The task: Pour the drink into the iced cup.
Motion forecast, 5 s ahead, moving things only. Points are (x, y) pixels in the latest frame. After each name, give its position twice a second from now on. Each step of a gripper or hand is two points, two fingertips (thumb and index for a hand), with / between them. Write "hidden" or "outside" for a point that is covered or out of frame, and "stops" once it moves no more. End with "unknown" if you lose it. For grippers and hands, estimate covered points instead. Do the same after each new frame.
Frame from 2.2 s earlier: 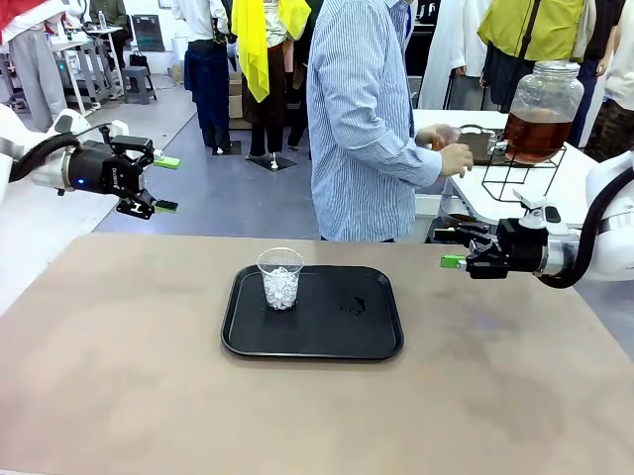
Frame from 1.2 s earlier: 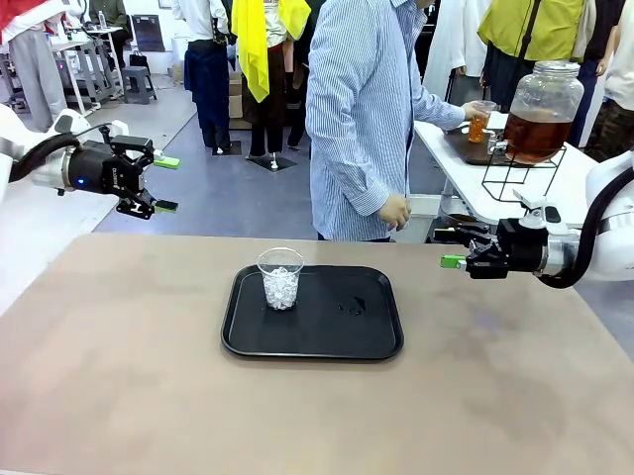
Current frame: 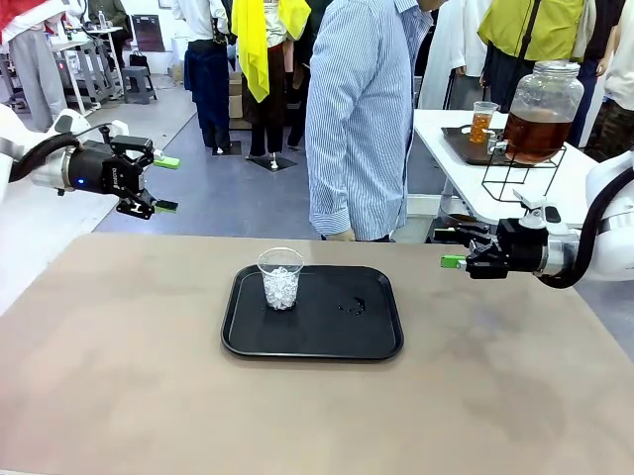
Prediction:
hand on the left: (353, 245)/(346, 255) (351, 245)/(344, 255) (334, 244)/(327, 254) (289, 242)/(282, 252) (257, 238)/(251, 247) (257, 235)/(251, 244) (270, 228)/(265, 246) (282, 222)/(279, 248) (282, 224)/(280, 251) (280, 224)/(279, 251) (277, 222)/(278, 249)
hand on the right: outside outside outside outside (366, 222)/(373, 226) (353, 194)/(363, 195) (367, 211)/(376, 214) (381, 229)/(389, 234) (389, 234)/(394, 237) (390, 237)/(394, 240) (385, 239)/(389, 243)
robot's left gripper: (179, 168)/(177, 207) (179, 168)/(177, 207) (179, 168)/(177, 207) (179, 168)/(177, 207) (179, 168)/(178, 207) (179, 168)/(178, 207) (179, 168)/(177, 207) (179, 168)/(177, 207) (179, 168)/(177, 207) (179, 168)/(178, 206) (178, 170)/(184, 191)

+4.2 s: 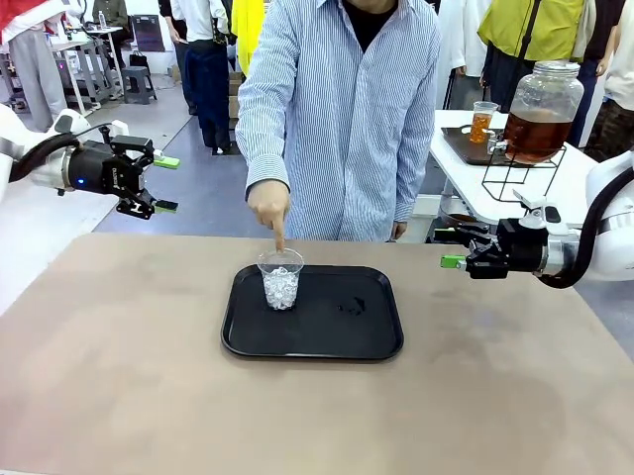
hand on the left: (282, 225)/(280, 252) (279, 223)/(279, 250) (275, 221)/(277, 248) (271, 220)/(275, 246) (272, 218)/(277, 246) (273, 217)/(279, 243) (273, 215)/(279, 240) (273, 213)/(279, 240) (270, 214)/(277, 240) (269, 212)/(278, 239) (268, 216)/(273, 237)
hand on the right: (392, 236)/(396, 238) (388, 237)/(392, 241) (383, 239)/(388, 244) (378, 241)/(383, 247) stops
robot's left gripper: (179, 168)/(177, 207) (178, 165)/(180, 199) (179, 181)/(185, 195) (179, 182)/(185, 196) (181, 202)/(189, 197) (186, 243)/(195, 220) (186, 243)/(194, 220) (191, 257)/(200, 232) (213, 269)/(220, 243) (234, 279)/(239, 253) (245, 288)/(251, 262)

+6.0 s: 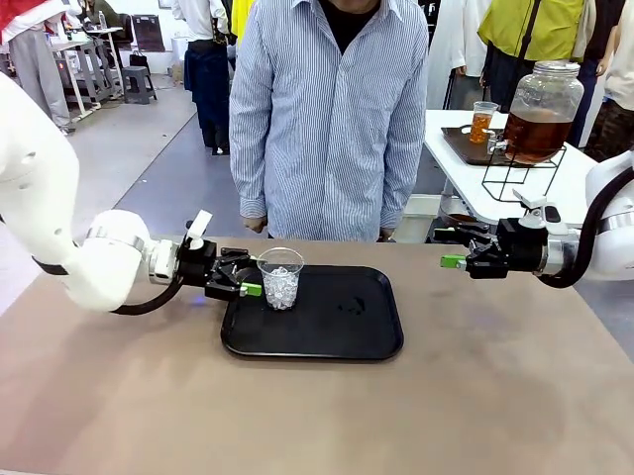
clear plastic cup with ice: (280, 279) (280, 279) (280, 279) (280, 279) (281, 279) (282, 274) (283, 261) (288, 229) (293, 198) stops
hand on the left: (265, 227)/(259, 234) (265, 228)/(259, 234) (265, 229)/(259, 235) (266, 231)/(259, 237) (266, 232)/(259, 238) (266, 232)/(258, 239) (266, 233)/(258, 240) (270, 234)/(263, 241) (273, 236)/(267, 242) (289, 220)/(280, 229) (316, 178)/(288, 180)
robot's left gripper: (260, 292)/(267, 267) (266, 293)/(272, 267) (273, 294)/(279, 270) (281, 295)/(285, 271) (286, 298)/(289, 274) (290, 295)/(292, 277) (290, 273)/(292, 255) (302, 222)/(301, 209) (303, 211)/(302, 199) stops

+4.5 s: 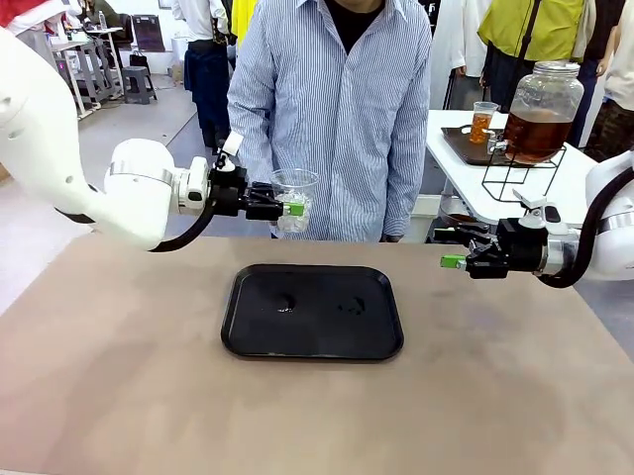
hand on the left: (289, 220)/(280, 229) (316, 178)/(288, 180) (330, 172)/(285, 170) (324, 178)/(280, 181) (320, 183)/(276, 189) (319, 183)/(276, 189) (318, 180)/(277, 187) (317, 179)/(276, 184) (316, 180)/(275, 186) (314, 181)/(273, 188) (323, 188)/(288, 198)
robot's left gripper: (303, 212)/(302, 200) (303, 212)/(302, 200) (303, 212)/(302, 200) (303, 212)/(302, 200) (303, 212)/(302, 200) (303, 212)/(302, 200) (298, 214)/(297, 198) (270, 221)/(270, 204) (214, 245)/(221, 223) (203, 247)/(211, 225) (204, 248)/(212, 225)

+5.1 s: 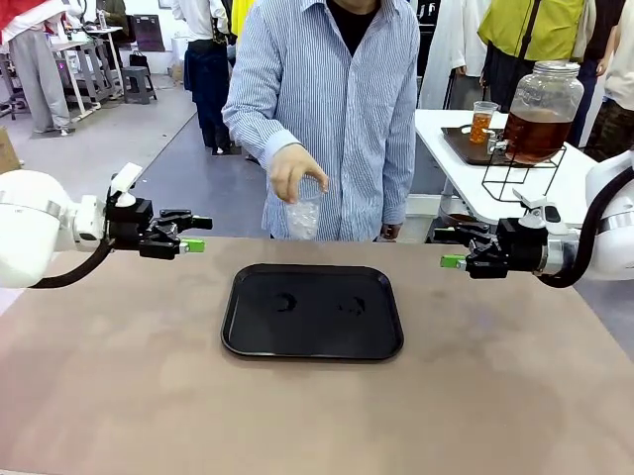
clear plastic cup with ice: (303, 209) (381, 205) (432, 175) (466, 167) (479, 170) stops
hand on the left: (325, 190)/(292, 201) (398, 197)/(386, 204) (451, 162)/(450, 168) (489, 138)/(492, 144) (503, 132)/(501, 138) (508, 132)/(503, 140) (511, 132)/(505, 141) (511, 132)/(505, 141) (511, 132)/(505, 141) (506, 132)/(501, 140) (504, 130)/(504, 138)
hand on the right: (382, 235)/(387, 239) (398, 210)/(401, 215) (430, 177)/(438, 175) (461, 167)/(470, 161) (475, 170)/(486, 162) (477, 170)/(488, 162) (477, 170)/(488, 162) (477, 170)/(488, 162) (477, 170)/(488, 162) (478, 171)/(488, 163) (473, 171)/(484, 163)

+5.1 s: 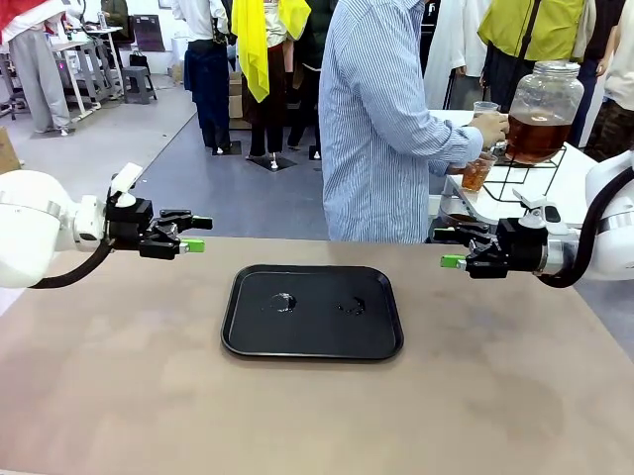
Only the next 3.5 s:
clear plastic cup with ice: (477, 171) (459, 158) (478, 125) (493, 139) stops
hand on the left: (504, 130)/(505, 138) (491, 145)/(492, 154) (437, 191)/(435, 202) (423, 191)/(419, 204) (420, 190)/(416, 204) (412, 201)/(407, 213) (404, 212)/(398, 221) (399, 219)/(392, 227)
hand on the right: (472, 171)/(483, 163) outside (484, 125)/(488, 116) (501, 133)/(506, 124) (494, 138)/(501, 129) outside outside outside

